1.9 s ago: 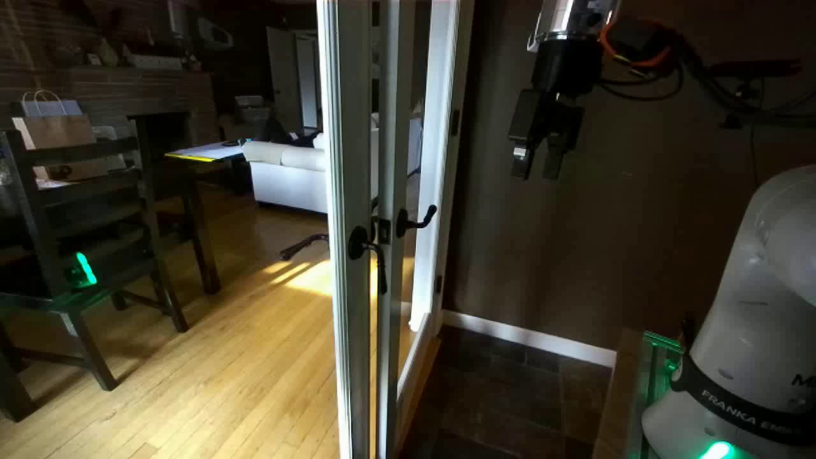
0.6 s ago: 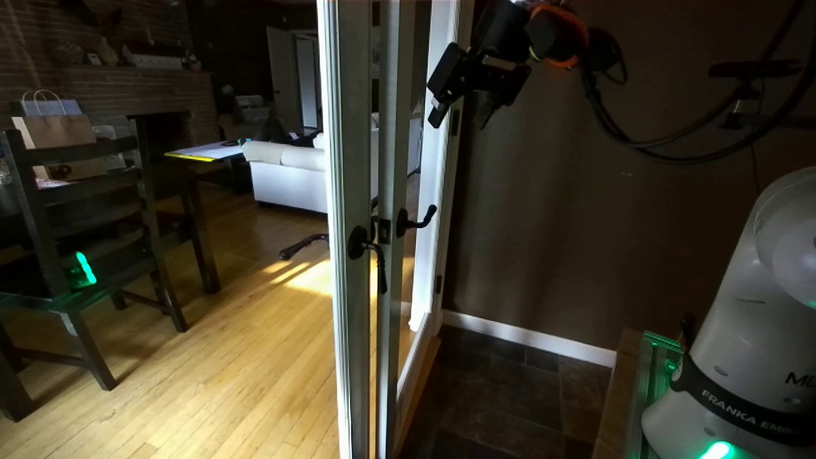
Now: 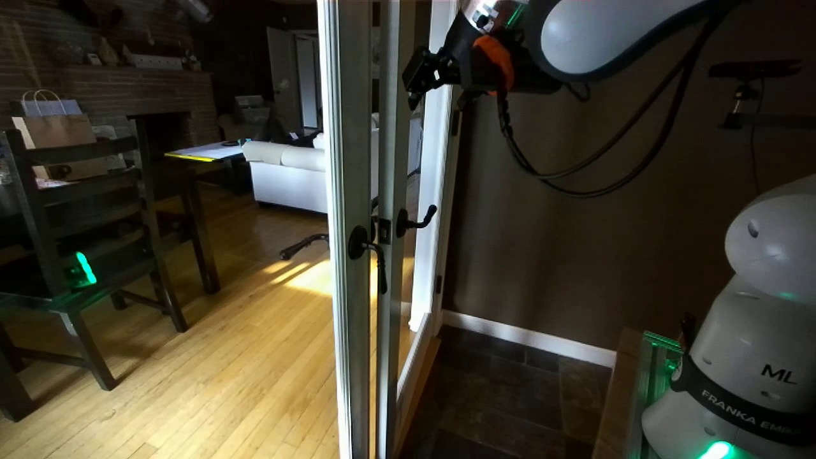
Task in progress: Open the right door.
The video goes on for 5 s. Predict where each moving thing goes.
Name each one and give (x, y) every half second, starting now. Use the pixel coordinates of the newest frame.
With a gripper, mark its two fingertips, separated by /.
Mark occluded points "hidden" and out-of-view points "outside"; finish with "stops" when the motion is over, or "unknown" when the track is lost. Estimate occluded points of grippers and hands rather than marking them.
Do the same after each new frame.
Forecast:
white-framed glass door: (412, 219) (412, 219) (412, 219) (412, 219) (411, 219) (414, 219) (423, 220) (432, 221) (439, 222) (446, 223) (454, 224)
black two-finger gripper: (412, 108)/(458, 111) (397, 111)/(439, 112) (386, 111)/(427, 113) (381, 114)/(419, 116) (379, 115)/(416, 119) (382, 115)/(419, 119) (400, 116)/(439, 118) (419, 118)/(458, 117) (434, 118)/(475, 115) (449, 117)/(492, 111) (469, 114)/(518, 100)

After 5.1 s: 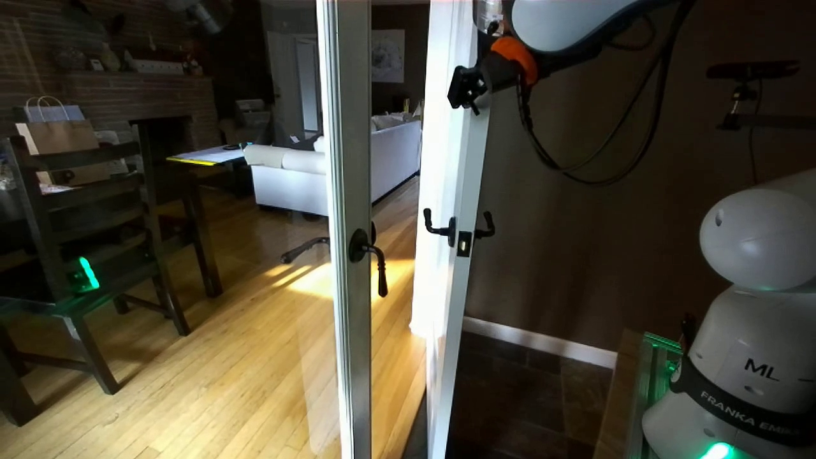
white-framed glass door: (456, 224) (466, 224) (469, 224) (469, 224) (469, 224) (469, 224) (474, 224) (487, 223) (503, 221) (518, 220) (530, 219)
black two-finger gripper: (477, 113)/(529, 94) (512, 94)/(573, 69) (506, 85)/(569, 64) (454, 91)/(514, 84) (425, 83)/(479, 82) (425, 80)/(475, 79) (436, 79)/(485, 78) (463, 78)/(513, 74) (501, 68)/(553, 65) (534, 64)/(588, 61) (560, 62)/(613, 59)

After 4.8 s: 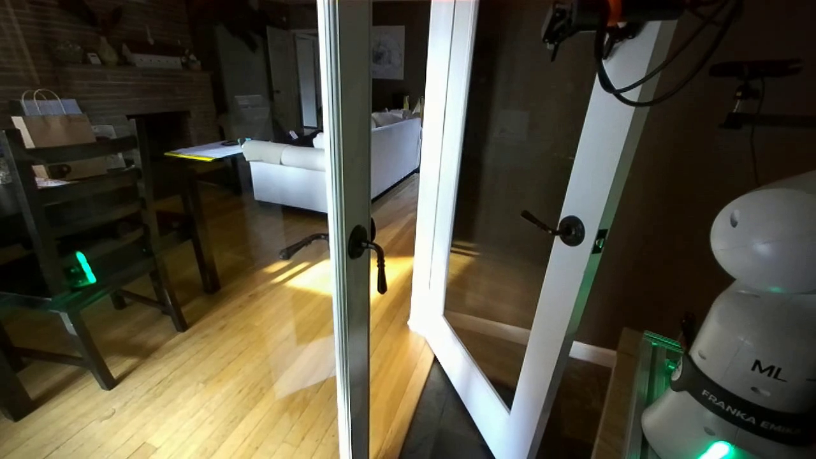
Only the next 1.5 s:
black two-finger gripper: (552, 61)/(606, 59) (571, 62)/(625, 60) (587, 61)/(642, 59) (539, 83)/(594, 80)

